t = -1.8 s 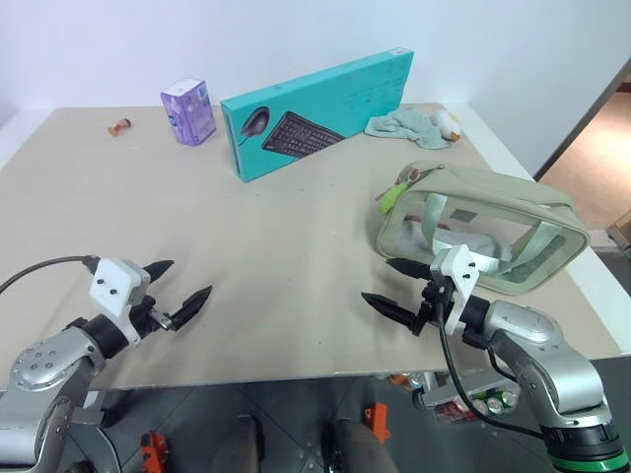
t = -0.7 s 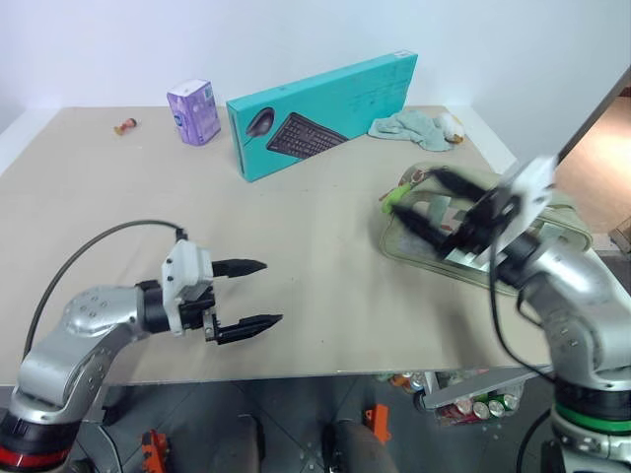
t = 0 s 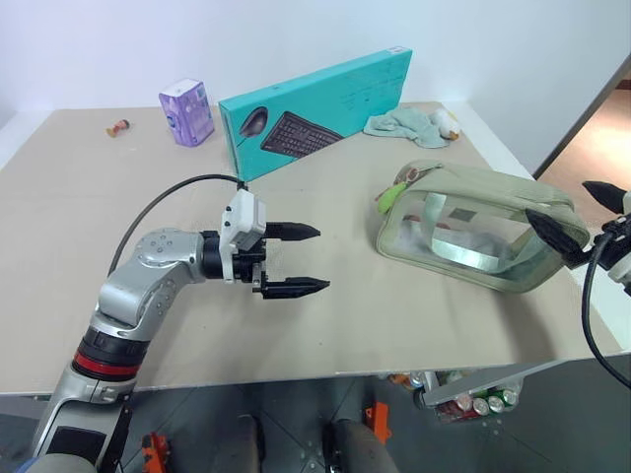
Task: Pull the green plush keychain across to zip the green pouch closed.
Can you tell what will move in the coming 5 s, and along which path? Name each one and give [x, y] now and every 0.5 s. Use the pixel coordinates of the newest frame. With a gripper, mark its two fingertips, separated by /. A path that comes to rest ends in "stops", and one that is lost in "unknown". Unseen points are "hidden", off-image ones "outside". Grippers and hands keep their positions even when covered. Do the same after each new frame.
green pouch with clear window: [482, 227] [482, 227] [442, 207] [402, 188] [287, 203] [278, 222] [284, 228] [288, 229] [289, 229] stops
green plush keychain: [393, 196] [393, 196] [357, 172] [320, 148] [191, 192] [187, 223] [194, 228] [199, 227] [199, 227] [202, 193] [235, 165]
left gripper: [321, 234]/[330, 283] [320, 238]/[331, 289] [300, 230]/[315, 276] [280, 222]/[298, 263] [214, 256]/[239, 292] [192, 253]/[223, 287] [177, 233]/[213, 265] [172, 219]/[210, 247] [186, 224]/[203, 236] [198, 192]/[201, 195] [241, 162]/[245, 165]
right gripper: [582, 183]/[525, 210] [572, 211]/[522, 232] [512, 204]/[483, 217] [452, 198]/[444, 202] [353, 191]/[347, 196] [340, 203]/[334, 208] [344, 209]/[338, 213] [348, 209]/[342, 213] stops

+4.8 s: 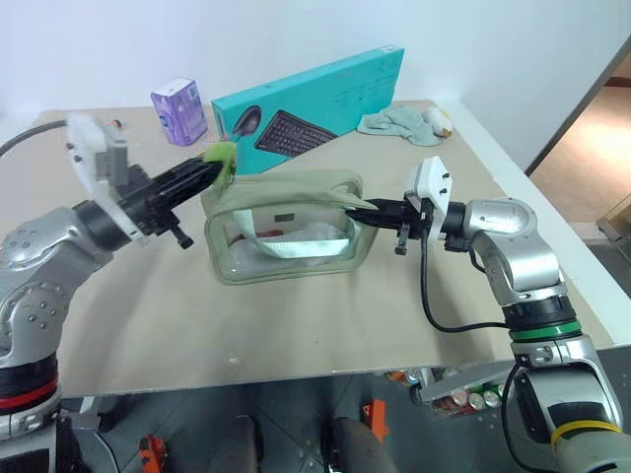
green pouch with clear window: [289, 227] [295, 222] [302, 218] [303, 217] [301, 216] [300, 215] [302, 216] [306, 217] [311, 218] stops
green plush keychain: [220, 166] [258, 164] [297, 162] [282, 173] [284, 183] [282, 182] [285, 181] [290, 180] [297, 179] [298, 175] [300, 172]
left gripper: [220, 162]/[224, 165] [272, 163]/[276, 166] [323, 164]/[327, 167] [299, 178]/[306, 187] [274, 171]/[298, 202] [196, 178]/[222, 203] [218, 193]/[234, 208] [233, 200]/[237, 204] [238, 204]/[242, 207] [241, 205]/[245, 208] [243, 207]/[247, 210]
right gripper: [351, 208]/[345, 212] [354, 206]/[349, 210] [358, 205]/[352, 209] [357, 209]/[351, 213] [355, 208]/[349, 212] [355, 208]/[349, 212] [357, 208]/[351, 212] [361, 199]/[353, 222] [355, 181]/[344, 226] [332, 176]/[323, 206] [308, 171]/[302, 186]

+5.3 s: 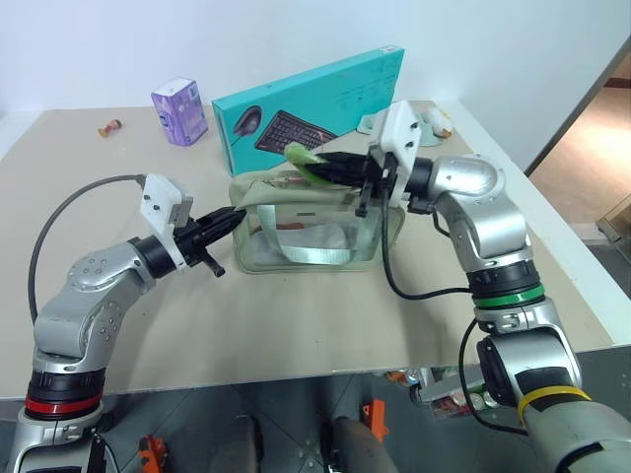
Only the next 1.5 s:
green plush keychain: [310, 165] [366, 130] [456, 149] hidden
right gripper: [309, 159]/[304, 166] [368, 120]/[362, 128] [446, 159]/[440, 166] [406, 240]/[403, 244]

